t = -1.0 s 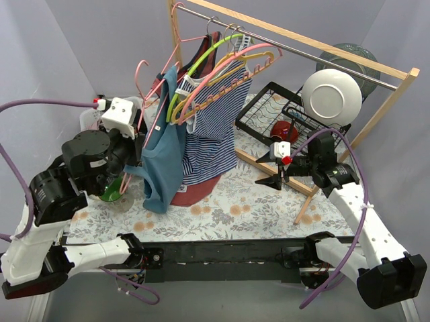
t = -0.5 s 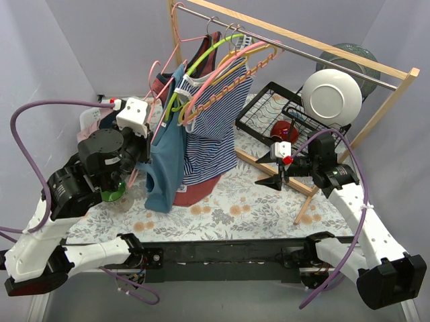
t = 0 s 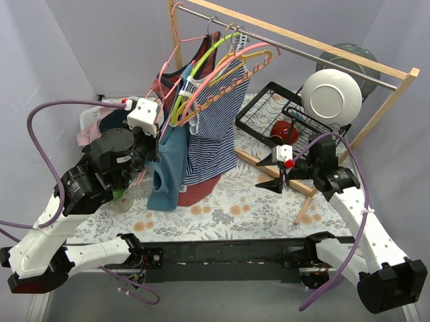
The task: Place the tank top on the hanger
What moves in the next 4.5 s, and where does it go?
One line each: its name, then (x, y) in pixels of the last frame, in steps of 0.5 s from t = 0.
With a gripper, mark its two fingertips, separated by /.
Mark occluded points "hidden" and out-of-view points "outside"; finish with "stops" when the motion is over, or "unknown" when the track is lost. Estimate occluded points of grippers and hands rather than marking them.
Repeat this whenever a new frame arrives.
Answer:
teal tank top: (169, 142) (170, 138) (174, 132) (177, 125) (186, 113) (188, 109) (188, 110) stops
thin pink wire hanger: (165, 115) (163, 101) (171, 88) (175, 74) (183, 60) (187, 56) (188, 59) stops
robot's left gripper: (159, 130)/(161, 131) (157, 112)/(159, 112) (166, 100)/(168, 101) (168, 86)/(170, 87) (181, 74)/(183, 75) (188, 71)/(189, 72) (189, 74)/(190, 75) (172, 70)/(188, 75) (132, 81)/(161, 89) (128, 126)/(154, 133)
robot's right gripper: (255, 184)/(255, 165) (256, 187)/(256, 167) (256, 188)/(256, 168) (255, 188)/(256, 169) (255, 189)/(256, 170) (256, 190)/(256, 170) (256, 190)/(256, 170) (256, 190)/(257, 171) (265, 167)/(272, 145) (281, 137)/(301, 119)

